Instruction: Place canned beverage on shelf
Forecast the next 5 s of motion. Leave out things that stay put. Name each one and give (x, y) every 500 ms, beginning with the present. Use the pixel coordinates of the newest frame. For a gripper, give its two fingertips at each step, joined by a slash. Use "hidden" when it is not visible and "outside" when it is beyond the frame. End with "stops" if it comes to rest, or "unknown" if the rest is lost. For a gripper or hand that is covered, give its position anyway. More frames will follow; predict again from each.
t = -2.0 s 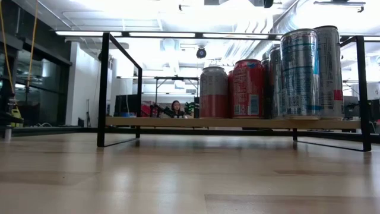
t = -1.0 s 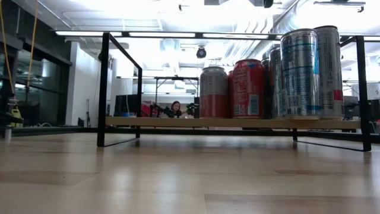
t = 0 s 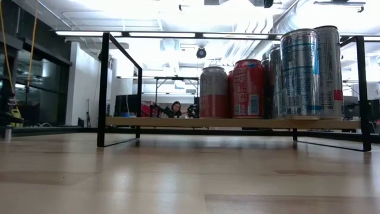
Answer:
pink and white can: hidden hidden hidden hidden hidden hidden hidden hidden hidden (165, 19) (157, 63)
robot's left gripper: outside outside (59, 1)/outside outside outside outside outside outside outside (159, 23)/(162, 8) (154, 66)/(155, 58)

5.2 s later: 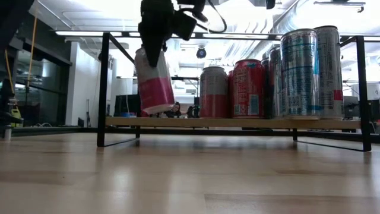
pink and white can: (154, 80) (153, 84) (154, 85) (156, 86) (156, 86) (156, 86) (153, 86) (156, 86) (176, 88) stops
robot's left gripper: (153, 74)/(153, 68) (151, 78)/(152, 73) (155, 79)/(156, 73) (160, 62)/(162, 51) (155, 22)/(156, 8) (143, 42)/(142, 37) (144, 56)/(144, 56) (136, 61)/(136, 61) (149, 58)/(149, 58) (150, 79)/(150, 79) (161, 76)/(161, 76)

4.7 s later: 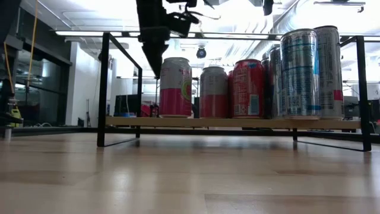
pink and white can: (176, 88) (176, 88) (187, 86) (193, 86) (193, 86) (202, 86) (210, 86) (210, 86) (216, 87) (220, 87) (220, 87)
robot's left gripper: (158, 77)/(158, 77) (161, 75)/(161, 75) (165, 71)/(165, 71) (169, 63)/(169, 63) (169, 66)/(169, 66) (185, 60)/(185, 60) (193, 56)/(193, 56) (175, 80)/(175, 80) (190, 79)/(190, 79) (200, 74)/(200, 74) (172, 13)/(172, 13)

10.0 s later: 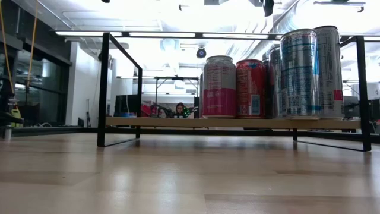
robot's right gripper: outside outside outside outside outside outside outside outside/(232, 1) outside/(235, 9) outside/(232, 0) outside

